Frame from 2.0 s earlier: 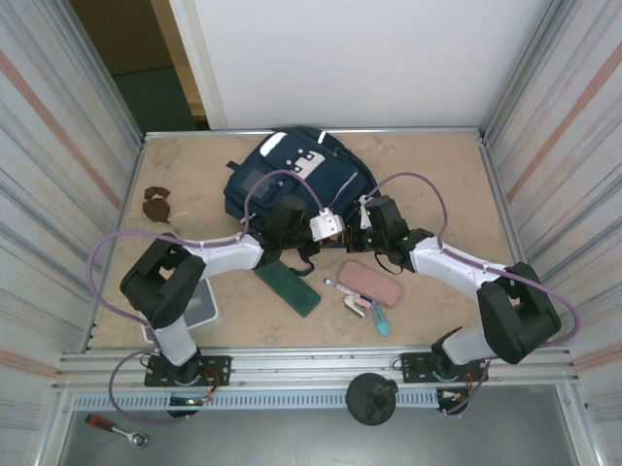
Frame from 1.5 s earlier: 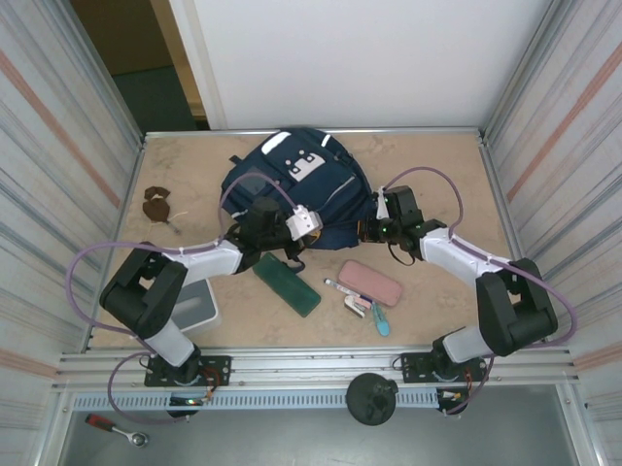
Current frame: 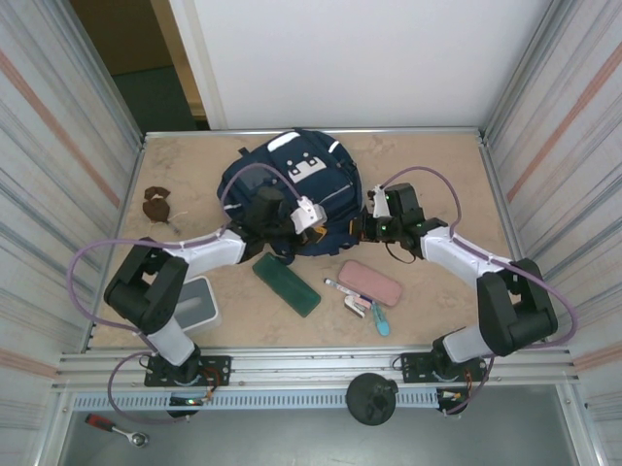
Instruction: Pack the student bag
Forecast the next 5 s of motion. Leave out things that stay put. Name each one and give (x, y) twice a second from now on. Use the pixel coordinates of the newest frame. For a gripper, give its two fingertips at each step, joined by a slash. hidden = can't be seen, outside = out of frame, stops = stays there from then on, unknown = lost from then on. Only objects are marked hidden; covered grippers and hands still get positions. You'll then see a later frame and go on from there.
navy backpack: (294, 192) (292, 192) (290, 192) (290, 193) (290, 194) (290, 195) (290, 196) (289, 198) (286, 201) (293, 205) (297, 203)
robot's left gripper: (323, 230)/(324, 230) (307, 229)/(308, 231) (323, 220)/(328, 235) (333, 230)/(333, 231) (321, 231)/(321, 231) (303, 224)/(306, 230) (321, 220)/(327, 235) (332, 229)/(333, 230) (311, 226)/(311, 227) (302, 230)/(302, 231) (301, 230)/(301, 231)
robot's right gripper: (354, 227)/(355, 227) (351, 224)/(351, 224) (350, 226)/(351, 226) (352, 227)/(352, 227) (361, 223)/(361, 223) (352, 223)/(352, 223) (351, 224)/(351, 224) (354, 225)/(354, 225) (348, 220)/(348, 220) (364, 218)/(364, 218) (364, 213)/(370, 214)

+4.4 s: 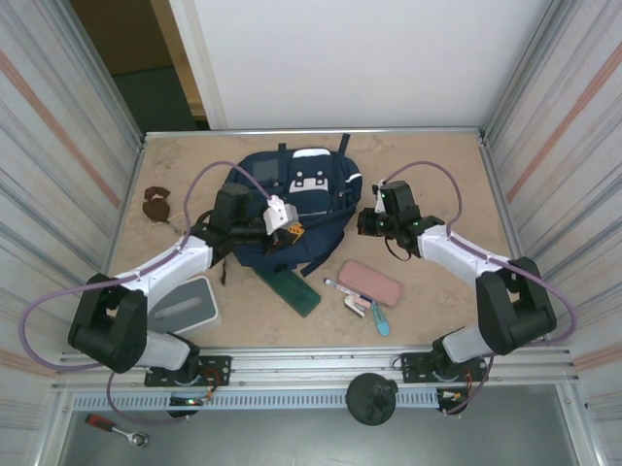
navy backpack: (292, 206) (296, 203) (297, 203) (299, 204) (324, 197) (328, 192) (325, 190) (321, 190) stops
robot's left gripper: (302, 230)/(302, 231) (301, 230)/(301, 230) (302, 231)/(302, 232) (304, 234)/(305, 235) (305, 221)/(305, 222) (261, 197)/(271, 201) (256, 198)/(274, 201) (319, 221)/(336, 228) (319, 225)/(337, 234) (317, 225)/(332, 234) (320, 227)/(327, 232)
robot's right gripper: (362, 219)/(362, 219) (362, 211)/(364, 212) (365, 197)/(380, 204) (359, 190)/(363, 193) (387, 205)/(387, 205) (355, 232)/(362, 234) (355, 218)/(369, 220) (363, 227)/(365, 228) (354, 228)/(356, 229) stops

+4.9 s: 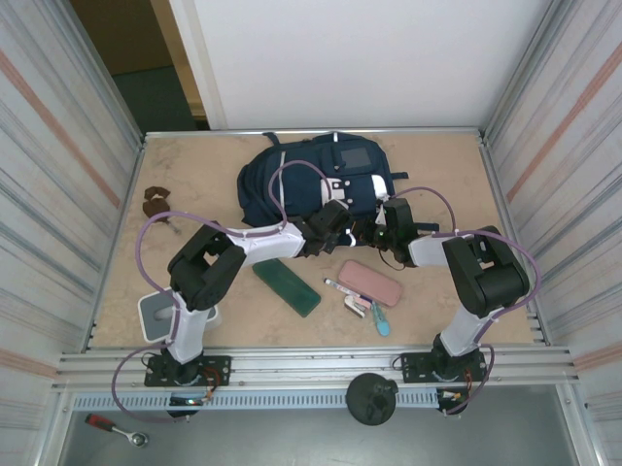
robot's left gripper: (319, 227)/(328, 232) (322, 228)/(325, 230) (324, 226)/(325, 226) (323, 225)/(323, 225) (322, 226)/(323, 226) (320, 227)/(323, 229) (319, 228)/(320, 229) (303, 223)/(303, 223) (305, 222)/(305, 222) (302, 222)/(302, 222) (287, 226)/(287, 226)
robot's right gripper: (353, 228)/(354, 229) (354, 229)/(356, 230) (356, 229)/(358, 230) (357, 229)/(358, 230) (357, 230)/(359, 230) (357, 230)/(359, 230) (359, 230)/(360, 231) (373, 229)/(374, 230) (358, 233)/(373, 241) (360, 232)/(366, 235) (346, 216)/(364, 216)

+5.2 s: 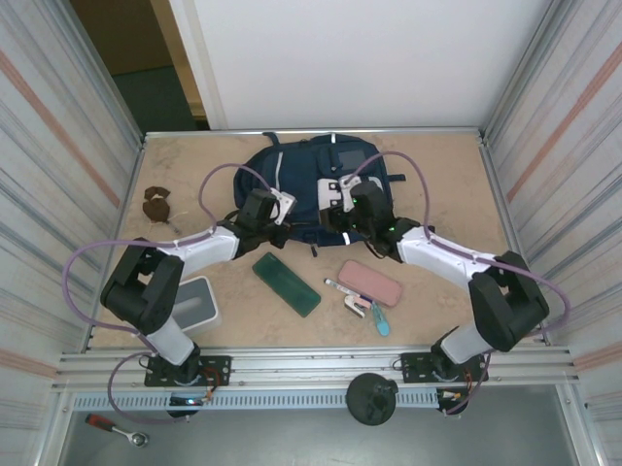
navy backpack: (316, 189) (315, 189) (315, 189) (315, 189) (315, 190) (320, 191) (327, 191) (331, 191) (342, 192) stops
robot's left gripper: (287, 226)/(287, 226) (289, 225)/(289, 225) (289, 225)/(289, 226) (288, 226)/(288, 226) (287, 225)/(287, 225) (279, 215)/(280, 215) (262, 200)/(262, 200) (273, 208)/(274, 208) (300, 221)/(300, 221) stops
robot's right gripper: (325, 211)/(344, 205) (304, 215)/(317, 203) (303, 215)/(313, 200) (302, 215)/(308, 199) (302, 208)/(303, 205) (310, 198)/(311, 197) (318, 197)/(318, 196) (325, 202)/(331, 194) (360, 213)/(373, 209) (320, 217)/(330, 204) (312, 221)/(319, 207)

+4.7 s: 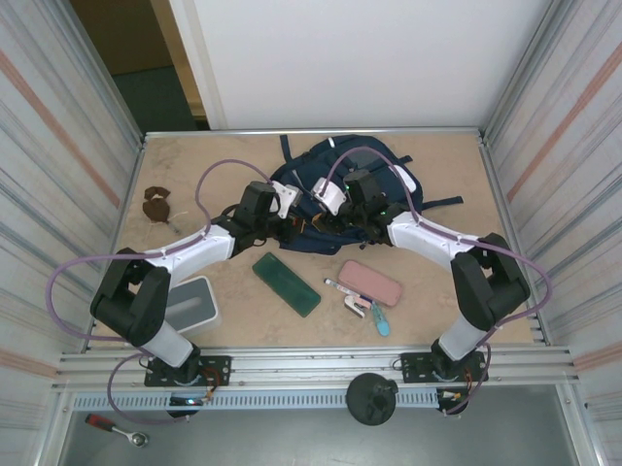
navy backpack: (345, 194) (345, 194) (345, 196) (345, 198) (345, 199) (345, 199) (344, 204) (338, 208) (326, 206) stops
robot's left gripper: (302, 223)/(303, 223) (301, 225)/(301, 225) (290, 218)/(290, 218) (278, 202)/(278, 202) (281, 204)/(281, 204) (282, 207)/(282, 207) (280, 205)/(280, 205) (278, 192)/(278, 192) (251, 187)/(251, 187) (255, 196)/(255, 196) (266, 185)/(266, 185)
robot's right gripper: (315, 218)/(324, 204) (311, 216)/(317, 206) (318, 210)/(319, 209) (333, 207)/(333, 206) (325, 217)/(332, 207) (305, 209)/(314, 197) (305, 198)/(307, 197) (322, 190)/(323, 189) (291, 180)/(292, 178) (306, 187)/(307, 186) (316, 184)/(317, 183)

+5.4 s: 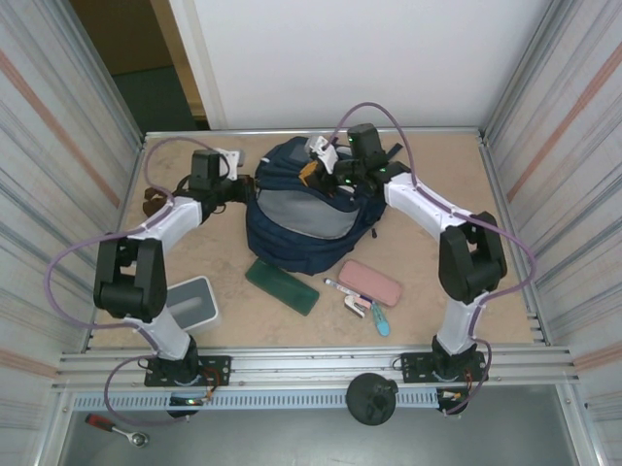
navy backpack: (313, 205) (296, 204) (300, 200) (301, 197) (307, 195) (318, 190) (326, 185) stops
dark green pencil case: (282, 286) (278, 289) (278, 289) (278, 289) (278, 289) (278, 289) (278, 289) (278, 289) (278, 289) (308, 265) (359, 227)
robot's left gripper: (252, 183)/(252, 183) (235, 181)/(235, 181) (246, 169)/(246, 169) (252, 158)/(255, 157) (226, 163)/(244, 161) (236, 211)/(256, 211) (237, 227)/(262, 228) (228, 233)/(256, 233) (227, 233)/(255, 233) (232, 201)/(259, 207) (279, 177)/(293, 200)
robot's right gripper: (301, 176)/(301, 175) (289, 169)/(289, 167) (295, 163)/(296, 162) (296, 157)/(297, 156) (310, 145)/(311, 144) (327, 147)/(332, 143) (345, 169)/(364, 162) (288, 289)/(306, 261) (283, 302)/(295, 280) (296, 289)/(308, 272) (355, 242)/(373, 236)

